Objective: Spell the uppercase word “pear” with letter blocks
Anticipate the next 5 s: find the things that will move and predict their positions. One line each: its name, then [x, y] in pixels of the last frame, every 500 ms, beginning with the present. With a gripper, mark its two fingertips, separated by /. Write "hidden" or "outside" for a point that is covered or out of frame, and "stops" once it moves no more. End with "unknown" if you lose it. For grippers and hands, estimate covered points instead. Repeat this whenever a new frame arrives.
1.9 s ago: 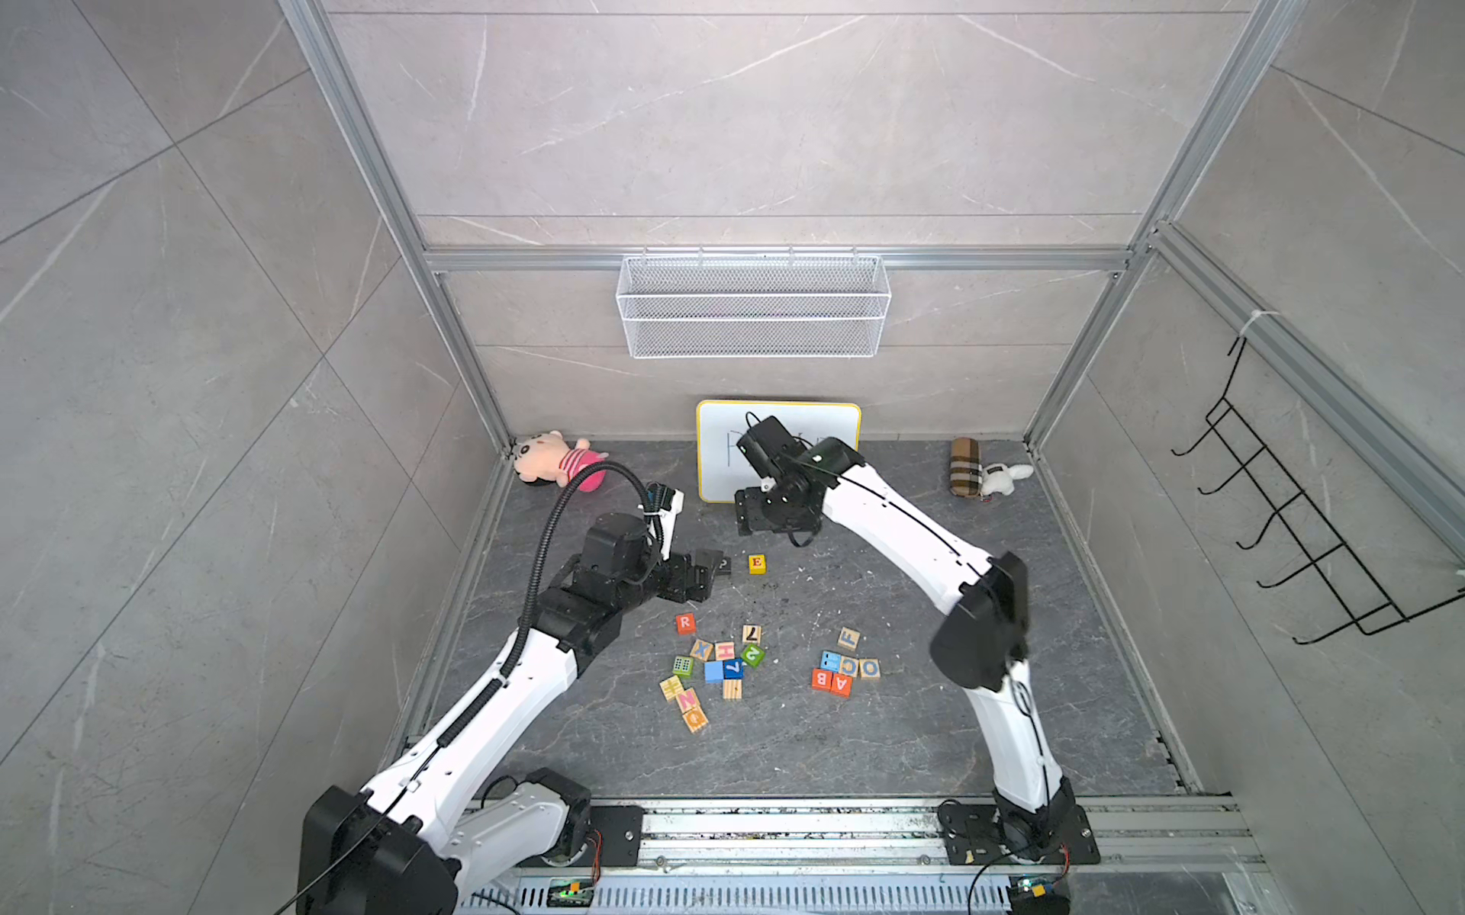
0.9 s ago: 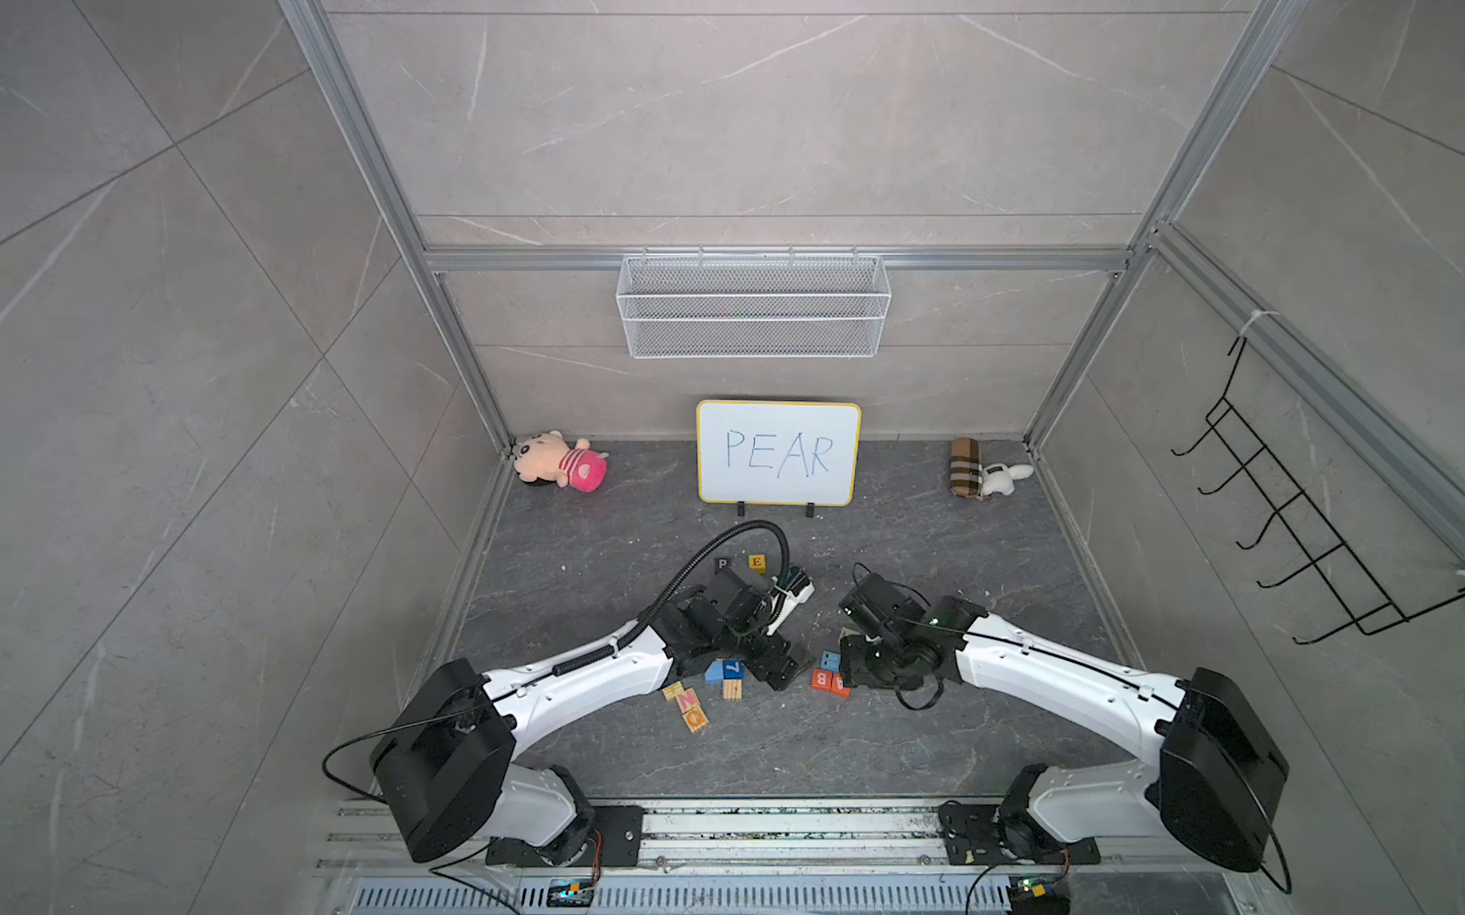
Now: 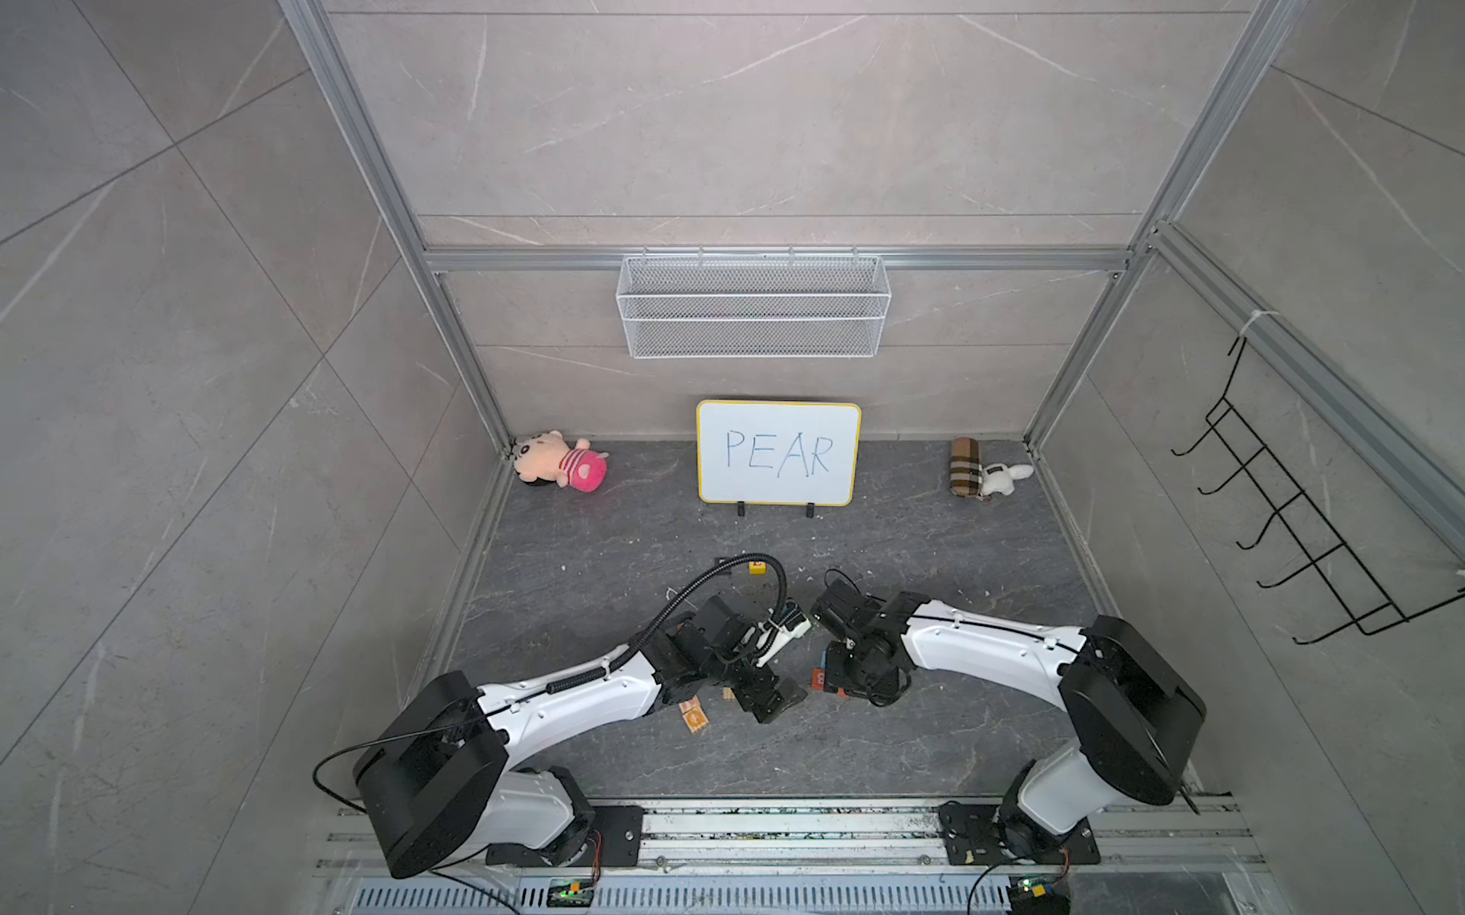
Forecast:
red letter A block: [840, 684] [840, 684] [845, 691] [847, 691] hidden hidden [792, 563] [791, 564] [790, 565] hidden hidden
robot's left gripper: [772, 651]/[803, 697] [769, 647]/[801, 694] [771, 647]/[802, 695] [772, 645]/[803, 694] [774, 635]/[806, 686] [733, 561]/[776, 599] [715, 547]/[761, 574] stops
robot's right gripper: [830, 687]/[864, 693] [828, 679]/[856, 685] [840, 685]/[868, 690] [838, 688]/[861, 690] [829, 661]/[847, 661] [788, 586]/[804, 584] [786, 563]/[801, 561] [781, 558]/[796, 556] [778, 564]/[798, 561] [777, 571]/[811, 564] [789, 571]/[823, 564]

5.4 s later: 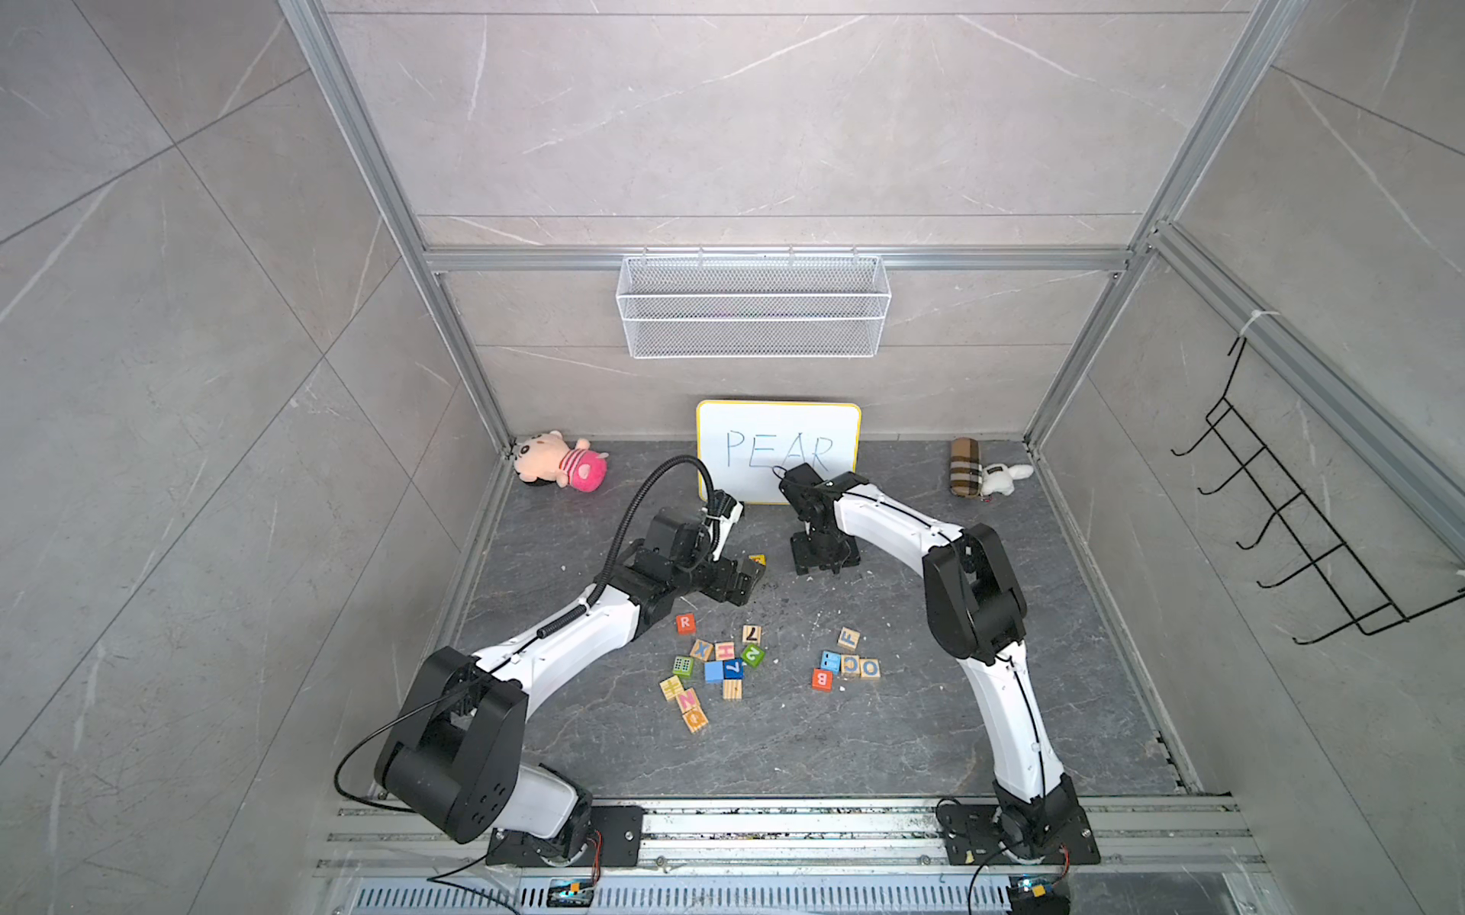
robot's right gripper: [807, 569]/[841, 563] [816, 549]/[850, 545] [812, 549]/[846, 550] [791, 529]/[829, 540] [788, 544]/[821, 555] [789, 546]/[819, 558] [791, 550]/[817, 560] [794, 549]/[811, 555] [782, 560]/[800, 563] stops

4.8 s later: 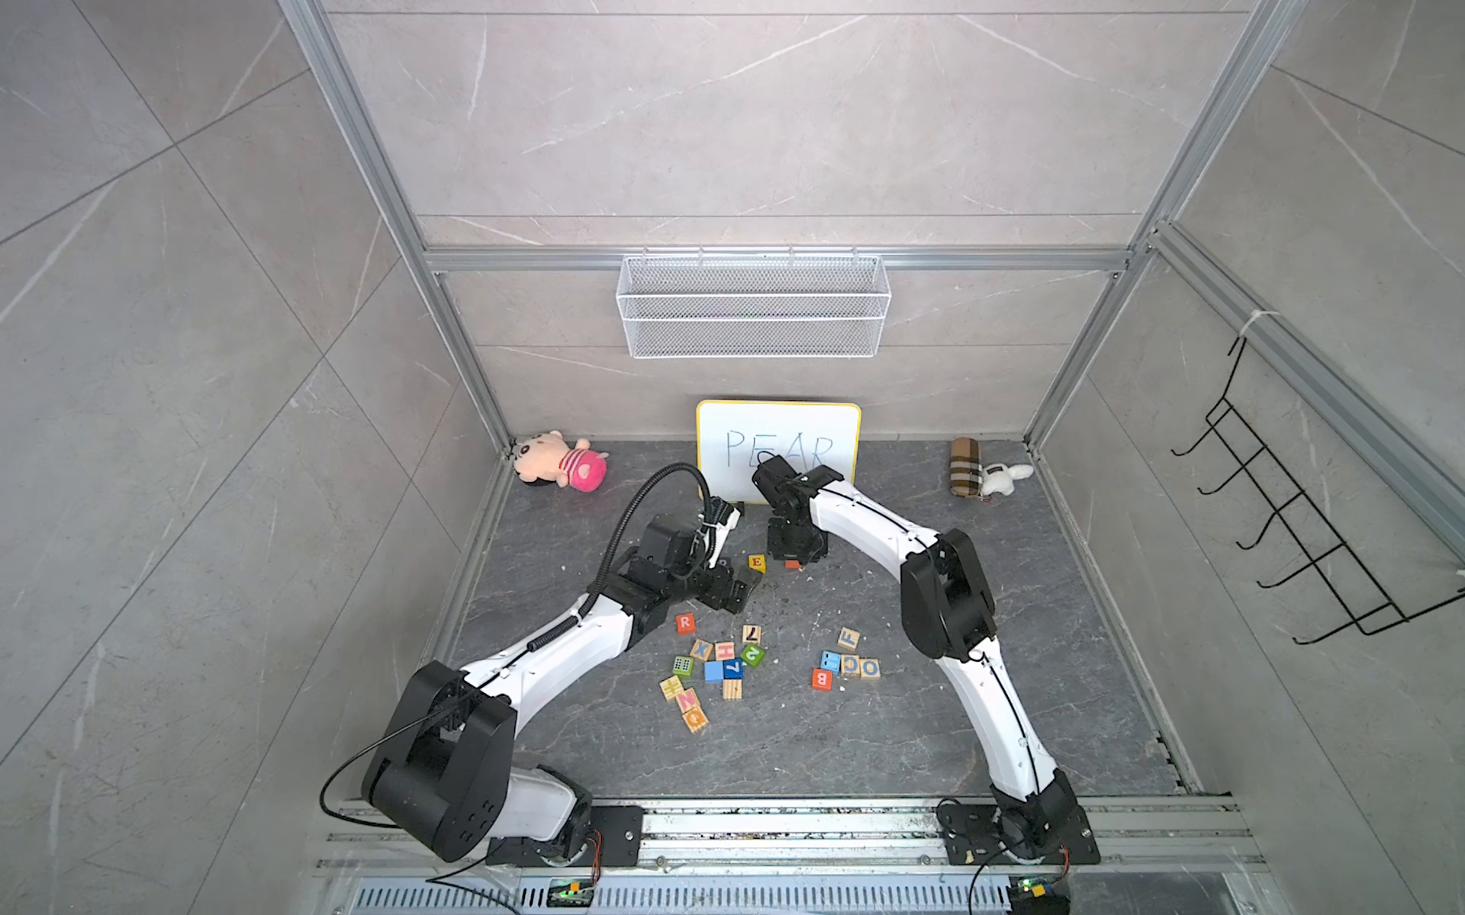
robot's left gripper: [713, 552]/[760, 577] [712, 552]/[760, 577] [712, 552]/[759, 577] [712, 554]/[759, 579] [706, 550]/[755, 574] [687, 544]/[741, 561] [655, 569]/[714, 573] [646, 599]/[705, 597] [650, 616]/[708, 609] [662, 626]/[708, 621] [674, 626]/[705, 622]
robot's right gripper: [785, 556]/[803, 557] [785, 557]/[803, 558] [785, 558]/[803, 559] [783, 559]/[804, 560] [780, 556]/[810, 558] [788, 546]/[828, 546] [768, 585]/[805, 566] [754, 613]/[790, 579] [746, 636]/[775, 592] stops

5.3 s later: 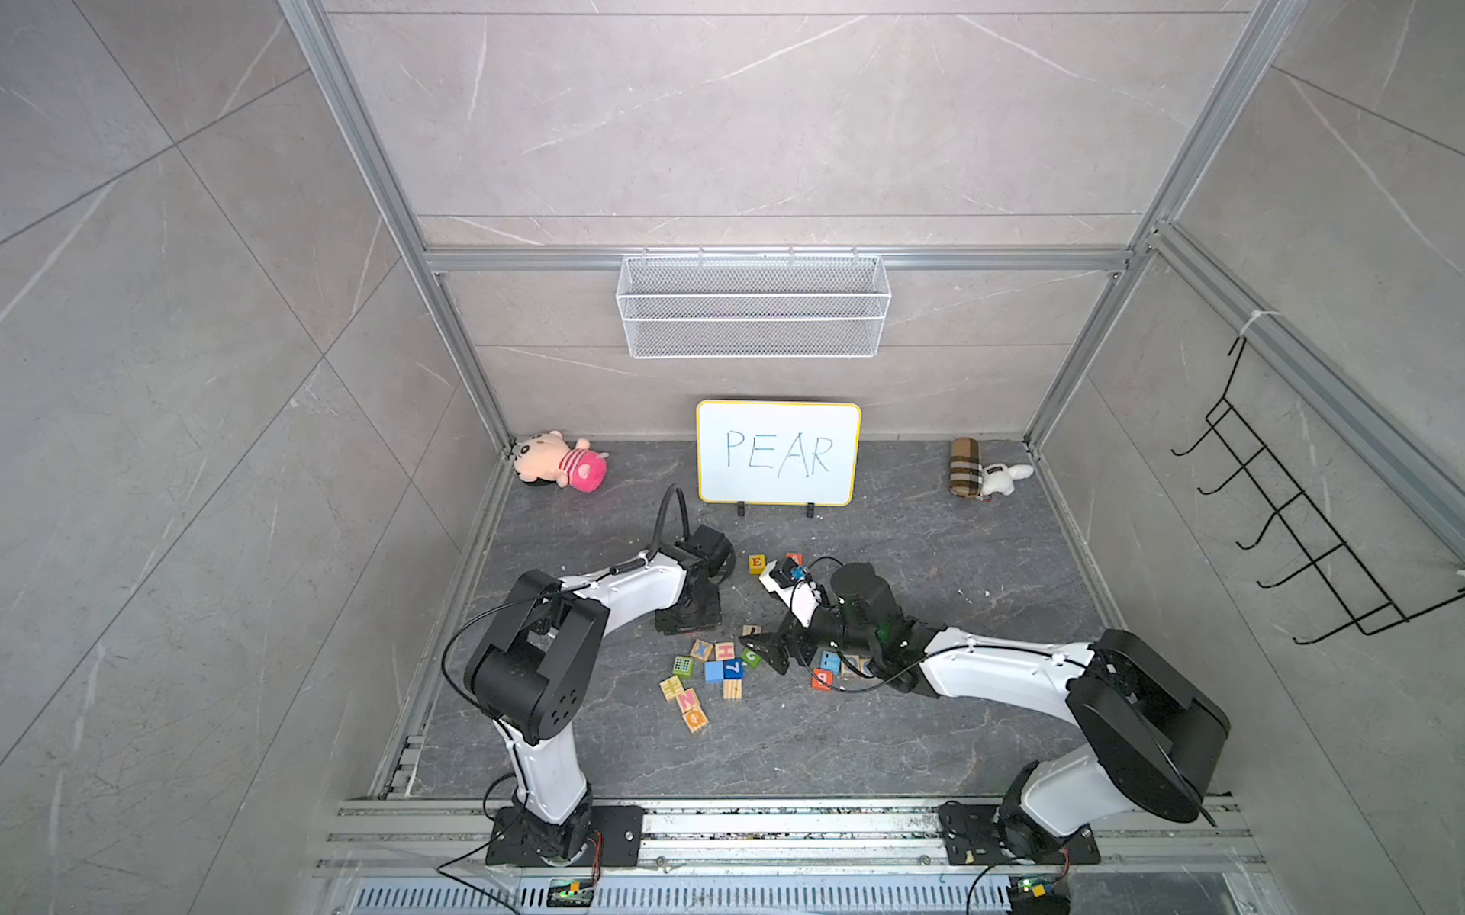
robot's left gripper: [679, 625]/[701, 622] [681, 624]/[699, 622] [682, 613]/[700, 611] [731, 538]/[750, 537] [812, 507]/[830, 508] [826, 541]/[842, 542] [830, 548]/[846, 549] [827, 556]/[843, 557] stops
robot's right gripper: [741, 640]/[768, 595] [741, 641]/[768, 595] [756, 607]/[789, 572] [795, 570]/[832, 552] [840, 549]/[888, 541] [861, 546]/[914, 546] stops

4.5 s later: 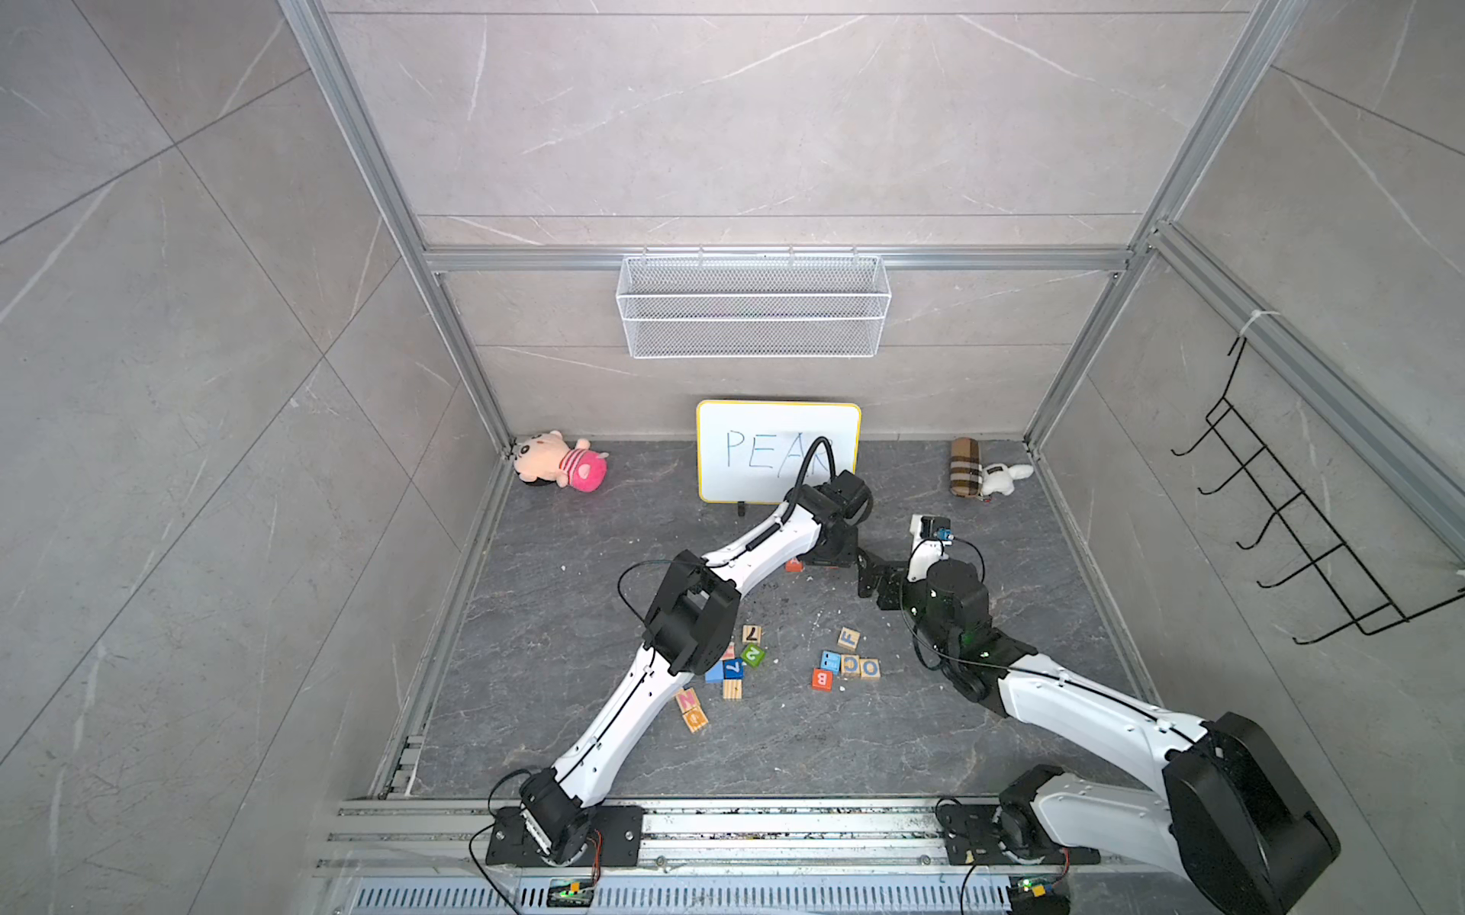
robot's left gripper: [824, 559]/[843, 560] [822, 558]/[847, 559] [820, 558]/[845, 559] [822, 532]/[849, 533] [792, 526]/[821, 530] [682, 523]/[731, 528] [576, 567]/[641, 564] [538, 613]/[600, 602] [562, 583]/[620, 582] [562, 585]/[619, 585] [547, 575]/[603, 568]
robot's right gripper: [858, 551]/[910, 552] [859, 551]/[911, 553] [862, 550]/[915, 552] [856, 547]/[901, 550] [848, 552]/[890, 556] [849, 556]/[896, 553] [869, 562]/[924, 548] [911, 585]/[973, 581] [924, 566]/[983, 567] [922, 568]/[979, 569] [929, 558]/[985, 561]

